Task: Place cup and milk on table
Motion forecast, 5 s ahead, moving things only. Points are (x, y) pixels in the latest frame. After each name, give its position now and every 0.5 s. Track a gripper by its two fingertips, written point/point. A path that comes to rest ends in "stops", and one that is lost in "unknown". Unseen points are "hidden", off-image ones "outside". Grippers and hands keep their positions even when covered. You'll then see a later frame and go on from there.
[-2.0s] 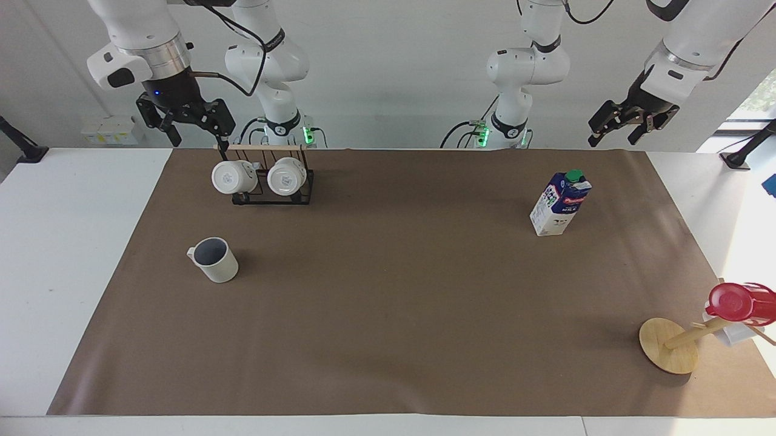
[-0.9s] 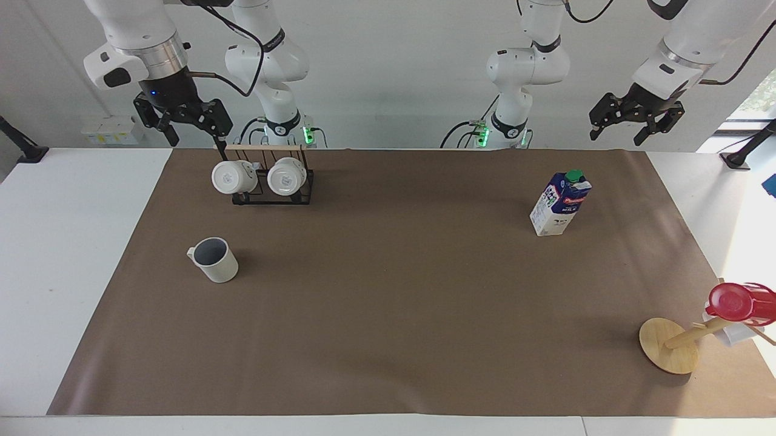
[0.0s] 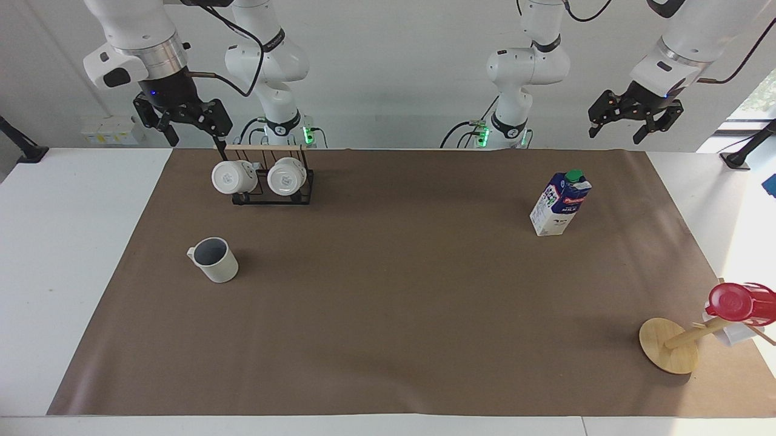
robot's left gripper: (594, 134)/(635, 140) (591, 133)/(632, 139) (583, 132)/(622, 138) (579, 134)/(617, 139) (575, 141)/(613, 146) (576, 141)/(613, 146) (574, 144)/(611, 149) (570, 150)/(607, 155) (566, 158)/(602, 163) (561, 169)/(596, 173) (556, 180)/(590, 182)
robot's right gripper: (177, 143)/(221, 148) (177, 143)/(221, 148) (176, 143)/(220, 148) (176, 143)/(220, 148) (176, 143)/(220, 148) (175, 143)/(219, 148) (174, 149)/(218, 155) (178, 181)/(221, 186) (188, 223)/(228, 228) (199, 245)/(235, 250) (203, 247)/(237, 252)

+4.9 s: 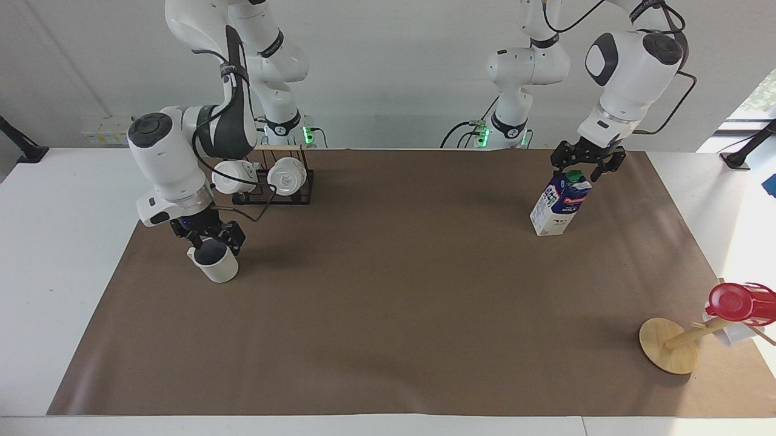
white mug with dark interior: (215, 259) (215, 259) (215, 259) (214, 264) (245, 267) (305, 250) (355, 232) (391, 230) (406, 230) (410, 234) (411, 236)
blue and white milk carton: (559, 203) (559, 203) (559, 203) (559, 203) (559, 203) (559, 203) (559, 203) (562, 203) (566, 198) (557, 191) (547, 186)
robot's left gripper: (557, 177)/(592, 180) (554, 184)/(588, 187) (554, 185)/(588, 187) (555, 185)/(588, 188) (557, 187)/(585, 189) (559, 188)/(583, 189) (560, 189)/(581, 190) (563, 188)/(583, 189) (569, 183)/(589, 183) (563, 171)/(582, 171) (551, 168)/(570, 167)
robot's right gripper: (201, 247)/(236, 253) (210, 251)/(243, 256) (216, 261)/(243, 265) (227, 265)/(229, 265) (263, 264)/(265, 264) (328, 245)/(330, 245) (376, 227)/(378, 227) (409, 229)/(411, 229) (423, 231)/(424, 231) (424, 234)/(427, 234) (418, 237)/(431, 239)

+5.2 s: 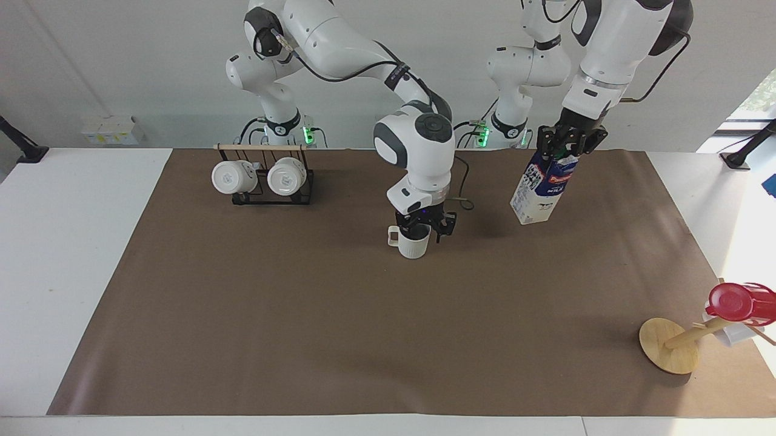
blue and white milk carton: (543, 185) (522, 185) (484, 195) (466, 214) (462, 218) stops
robot's left gripper: (546, 166)/(566, 166) (526, 165)/(545, 164) (480, 175)/(500, 175) (463, 195)/(482, 195) (459, 202)/(477, 202) (459, 207)/(477, 207) (454, 199)/(489, 198) (512, 170)/(552, 172) (567, 153)/(608, 155) (573, 147)/(614, 150) (585, 146)/(626, 148)
robot's right gripper: (411, 236)/(436, 241) (356, 219)/(394, 228) (255, 195)/(296, 204) (215, 173)/(256, 181) (204, 160)/(246, 166) (199, 156)/(242, 161) (193, 153)/(235, 159) stops

